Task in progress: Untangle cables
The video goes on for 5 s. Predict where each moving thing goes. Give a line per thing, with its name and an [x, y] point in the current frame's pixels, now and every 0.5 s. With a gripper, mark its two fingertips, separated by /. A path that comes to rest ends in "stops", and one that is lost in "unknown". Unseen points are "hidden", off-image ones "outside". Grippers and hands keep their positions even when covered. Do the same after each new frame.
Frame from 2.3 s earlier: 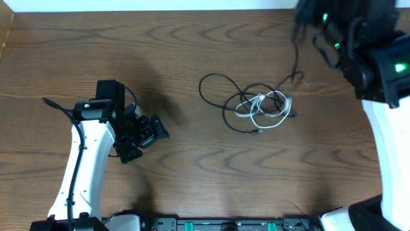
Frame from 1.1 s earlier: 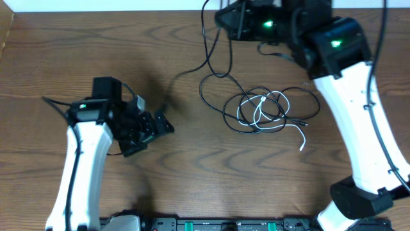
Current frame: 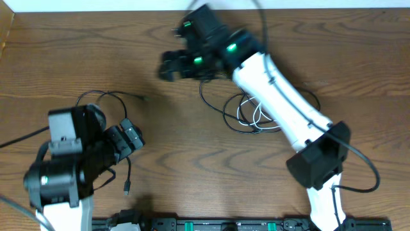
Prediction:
short black cable: [108, 123] [107, 126] [106, 129] [106, 129] [106, 129] [106, 129] [104, 127] [91, 116] [66, 97] [83, 103] [120, 123]
left gripper: [142, 142]/[112, 164] [124, 135]/[98, 161] [105, 127]/[85, 159] [99, 128]/[87, 150] [92, 128]/[85, 145] [92, 130]/[84, 147] [91, 131]/[85, 144] [81, 122]/[78, 127] [60, 98]/[58, 102] [79, 82]/[77, 85] [111, 77]/[109, 81]
right gripper: [161, 76]/[169, 79] [202, 77]/[224, 81] [243, 78]/[279, 84] stops

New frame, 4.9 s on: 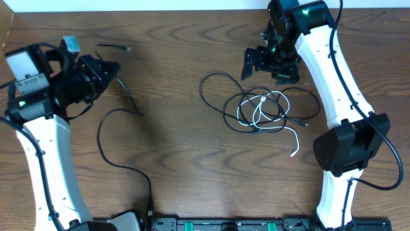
short black cable: [119, 122] [123, 130] [128, 142] [122, 148] [122, 148] [121, 149] [121, 149] [121, 149] [123, 146] [126, 140] [125, 129]
left gripper: [115, 73]/[113, 76] [102, 98]/[101, 102] [102, 128]/[101, 132] [92, 132]/[89, 137] [110, 133]/[94, 153] [111, 135]/[94, 156] [108, 136]/[92, 156] [106, 137]/[90, 157] [106, 135]/[90, 158] [106, 134]/[97, 147] [100, 119]/[97, 123]

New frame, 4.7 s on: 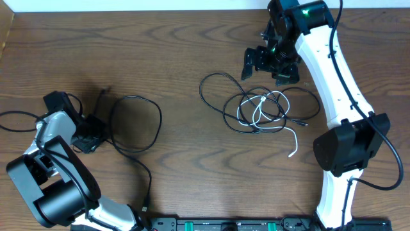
short black cable: [127, 137] [123, 124] [128, 131] [133, 135] [132, 135] [129, 135] [121, 124] [110, 104] [115, 107] [124, 130] [126, 135]
left gripper: [106, 134]/[102, 139] [97, 109]/[94, 112] [117, 115]/[101, 128] [133, 120]/[105, 141] [127, 123]/[104, 140] [118, 127]/[108, 134] [101, 104]/[97, 108] [80, 64]/[77, 67] [89, 76]/[86, 80] [105, 111]/[101, 114] [111, 120]/[95, 132]

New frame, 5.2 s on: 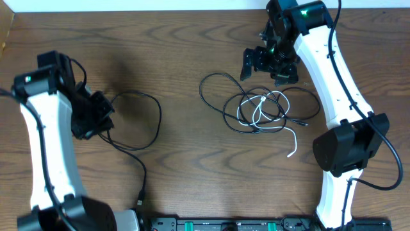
short black cable: [126, 135] [126, 135] [126, 135] [126, 135] [126, 135] [128, 123] [129, 120] [129, 120] [129, 120] [129, 119] [129, 108]
left gripper: [113, 121]/[90, 137] [136, 148]/[115, 167] [150, 157]/[129, 176] [149, 158]/[135, 172] [146, 162]/[142, 166] [145, 143]/[141, 147] [144, 139]/[134, 152] [153, 144]/[135, 161] [167, 148]/[144, 161] [161, 146]/[152, 152] [155, 134]/[150, 137]

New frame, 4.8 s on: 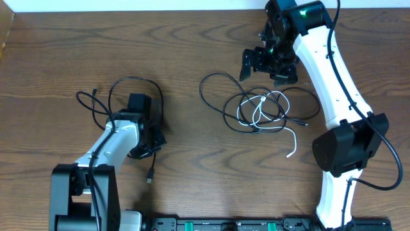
short black cable: [129, 119] [128, 92] [110, 94] [102, 97] [95, 101] [88, 103] stops
left gripper: [159, 147]/[154, 151] [149, 114]/[145, 117] [106, 110]/[103, 114] [108, 108]/[101, 118] [109, 106]/[99, 122] [115, 104]/[104, 124] [128, 105]/[125, 123] [110, 119]/[94, 135] [113, 125]/[91, 150] [106, 113]/[89, 138] [99, 101]/[88, 126]

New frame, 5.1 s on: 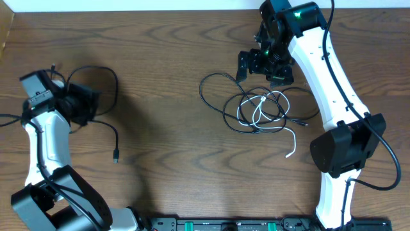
short black cable: [88, 103] [88, 103] [88, 103] [88, 101] [88, 100] [88, 100] [88, 100] [88, 100] [90, 100] [82, 115] [64, 141]
left gripper: [98, 98]/[87, 123] [119, 107]/[95, 135] [123, 118]/[101, 139] [115, 117]/[104, 131] [72, 103]/[68, 127] [77, 96]/[70, 132] [82, 98]/[72, 129] [87, 101]/[78, 126] [87, 107]/[81, 120] [71, 112]/[69, 117] [53, 116]/[51, 120]

